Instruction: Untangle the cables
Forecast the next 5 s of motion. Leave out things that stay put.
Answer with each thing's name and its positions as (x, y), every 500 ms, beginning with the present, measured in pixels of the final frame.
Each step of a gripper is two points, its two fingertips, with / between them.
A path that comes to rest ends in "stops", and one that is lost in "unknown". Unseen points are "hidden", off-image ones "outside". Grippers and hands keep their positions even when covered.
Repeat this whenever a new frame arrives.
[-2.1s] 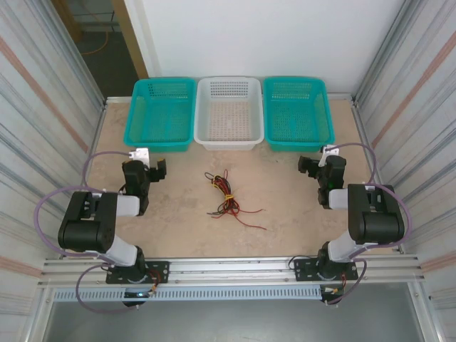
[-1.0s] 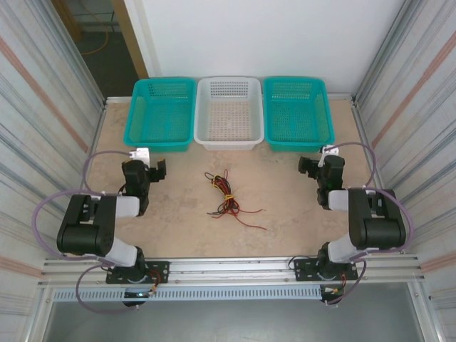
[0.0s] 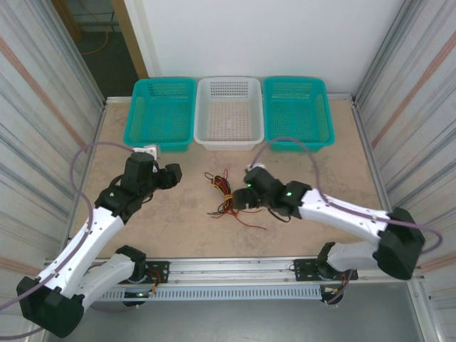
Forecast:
bundle of red and black cables: (227, 197) (227, 197) (227, 197) (224, 185) (212, 159) (207, 166) (204, 167) (209, 163) (210, 166) stops
yellow cable: (224, 193) (224, 193) (224, 193) (222, 181) (207, 152) (204, 160) (201, 162) (204, 159) (205, 163) stops
yellow cable: (224, 194) (224, 194) (224, 194) (221, 181) (207, 153) (203, 160) (200, 162) (202, 159) (205, 163) stops
robot's left gripper: (160, 171)/(177, 168) (170, 161)/(185, 158) (176, 166)/(188, 162) (166, 165)/(186, 157) (181, 136)/(192, 130) (196, 145)/(204, 141) (199, 147)/(201, 144) (189, 149)/(193, 145) (201, 161)/(205, 159) (194, 154)/(198, 151) (204, 162)/(206, 160)
robot's right gripper: (239, 195)/(261, 189) (226, 193)/(243, 187) (234, 192)/(238, 191) (232, 184)/(233, 184) (224, 150)/(224, 150) (217, 156)/(217, 155) (212, 158)/(213, 157) (214, 154)/(215, 153) (215, 156)/(215, 156) stops

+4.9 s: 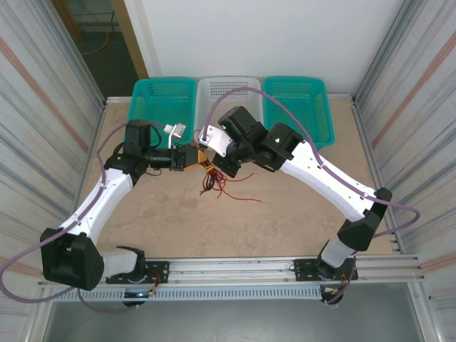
bundle of red and black cables: (209, 169) (208, 164) (207, 158) (207, 151) (209, 145) (211, 138) (205, 126) (195, 111) (201, 123) (207, 135) (211, 135)
yellow cable: (206, 165) (204, 158) (202, 152) (202, 146) (204, 140) (207, 134) (202, 125) (192, 115) (200, 121) (207, 127) (210, 127)
yellow cable: (205, 165) (203, 158) (201, 152) (201, 146) (202, 140) (204, 134) (198, 123) (186, 110) (192, 121) (197, 132) (201, 133)
robot's left gripper: (203, 161)/(206, 159) (204, 156)/(205, 155) (202, 149)/(203, 148) (199, 147)/(200, 146) (199, 148)/(200, 146) (203, 138)/(203, 137) (206, 117)/(205, 116) (185, 108)/(186, 107) (174, 114)/(176, 113) (189, 132)/(191, 131) (203, 132)/(203, 133)
robot's right gripper: (215, 159)/(215, 159) (215, 158)/(229, 142) (219, 132)/(231, 128) (214, 140)/(221, 138) (213, 138)/(214, 138) (224, 125)/(225, 125) (225, 120)/(225, 120) (211, 141)/(211, 141) (201, 145)/(201, 145) (228, 97)/(229, 97) (237, 90)/(237, 90)

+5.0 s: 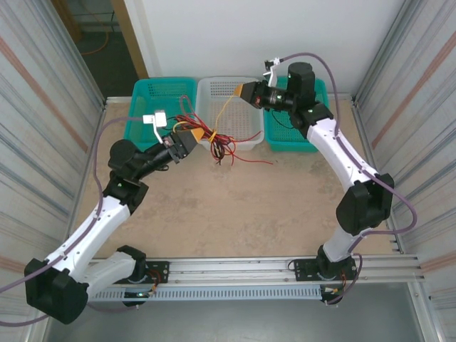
bundle of red and black cables: (211, 135) (199, 107) (180, 93) (178, 110) (208, 142) (199, 129) (181, 106) (161, 98) (160, 112) (185, 134) (190, 132)
yellow cable: (210, 127) (197, 109) (182, 105) (190, 108) (211, 118) (202, 116) (185, 111) (177, 115) (181, 123) (207, 127) (209, 124)
yellow cable: (201, 133) (188, 106) (171, 94) (171, 110) (199, 138) (189, 127) (169, 105) (150, 99) (150, 112) (176, 132) (179, 130)
robot's left gripper: (202, 132)/(203, 132) (189, 96)/(190, 96) (168, 87)/(171, 86) (170, 107)/(173, 107) (203, 139)/(205, 140) (205, 125)/(205, 126) (175, 95)/(176, 96) (146, 95)/(149, 95) (147, 110)/(149, 109) (173, 128)/(175, 129) (194, 144)/(194, 145)
robot's right gripper: (237, 91)/(237, 91) (217, 114)/(217, 115) (215, 140)/(215, 140) (238, 107)/(238, 107) (259, 70)/(259, 70) (247, 82)/(247, 82) (222, 135)/(222, 135) (235, 152)/(235, 152) (251, 145)/(251, 145) (276, 88)/(277, 88) (272, 68)/(272, 69)

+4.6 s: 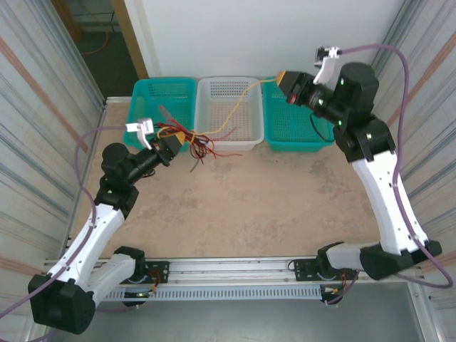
bundle of red and black cables: (191, 138) (190, 130) (188, 122) (171, 133) (177, 155) (186, 183) (192, 189) (192, 195) (195, 197) (202, 200) (211, 203)
yellow cable: (214, 128) (208, 124) (203, 120) (207, 138) (217, 165) (222, 177) (225, 176) (227, 179) (230, 180) (242, 165) (257, 146)
yellow cable: (182, 136) (179, 129) (176, 121) (160, 134) (168, 156) (179, 186) (187, 194) (188, 203) (191, 206) (199, 207) (208, 208)
robot's left gripper: (182, 135)/(184, 135) (193, 141)/(193, 143) (176, 119)/(176, 121) (158, 132)/(159, 132) (168, 155)/(169, 154) (166, 201)/(176, 186) (162, 191)/(179, 184) (178, 196)/(193, 194) (178, 207)/(192, 204) (191, 205)/(192, 205) (180, 211)/(180, 211)
robot's right gripper: (281, 75)/(281, 75) (268, 73)/(269, 73) (267, 104)/(267, 104) (299, 134)/(299, 134) (291, 145)/(291, 145) (285, 148)/(285, 149) (277, 137)/(277, 137) (275, 135)/(276, 135) (276, 131)/(276, 131) (278, 129)/(279, 129) (366, 94)/(367, 95)

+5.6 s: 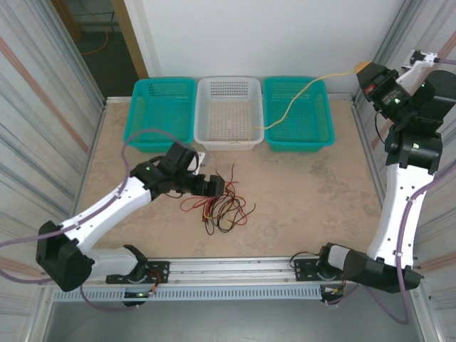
yellow cable: (274, 123) (263, 135) (241, 136) (233, 133) (229, 131) (226, 129) (209, 121) (182, 108) (162, 100) (167, 114) (171, 125)
robot's left gripper: (200, 187)/(222, 189) (185, 148)/(206, 162) (221, 150)/(234, 159) (225, 156)/(232, 161) (226, 159)/(231, 161) (228, 161)/(228, 161) (200, 139)/(200, 139) (168, 100)/(168, 100) (168, 103)/(168, 103) (161, 112)/(173, 101) (152, 103)/(165, 93)
robot's right gripper: (360, 66)/(360, 66) (303, 66)/(303, 66) (272, 69)/(272, 69) (261, 70)/(261, 70) (261, 67)/(261, 68) (261, 66)/(262, 67) (286, 72)/(297, 83) (280, 120)/(293, 129) (259, 139)/(273, 143) (260, 140)/(274, 145) (251, 151)/(266, 153)

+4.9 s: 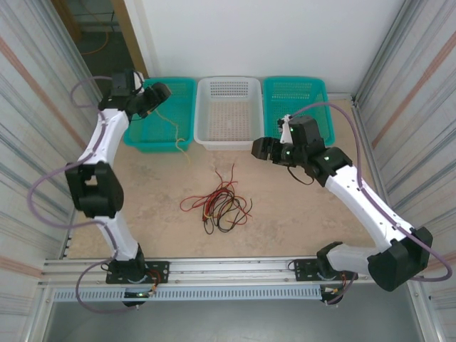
bundle of red and black cables: (222, 206) (222, 206) (222, 206) (222, 206) (222, 206) (224, 204) (227, 201) (231, 200) stops
yellow cable: (219, 209) (219, 209) (219, 209) (219, 209) (220, 208) (221, 207) (224, 203) (224, 199) (216, 178) (218, 155) (224, 133)
robot's left gripper: (154, 105)/(168, 94) (170, 158)/(184, 154) (187, 195)/(198, 194) (202, 222)/(209, 221) (205, 216)/(210, 215) (207, 212)/(208, 212) (210, 199)/(211, 199) (206, 190)/(206, 190) (187, 167)/(188, 167) (199, 154)/(199, 154) (203, 138)/(203, 138)
robot's right gripper: (253, 148)/(268, 151) (244, 162)/(259, 164) (236, 201)/(249, 200) (230, 195)/(242, 194) (226, 195)/(237, 194) (225, 195)/(237, 194) (214, 189)/(229, 188) (228, 198)/(241, 199) (235, 197)/(249, 199) (236, 189)/(253, 185) (220, 174)/(227, 173)

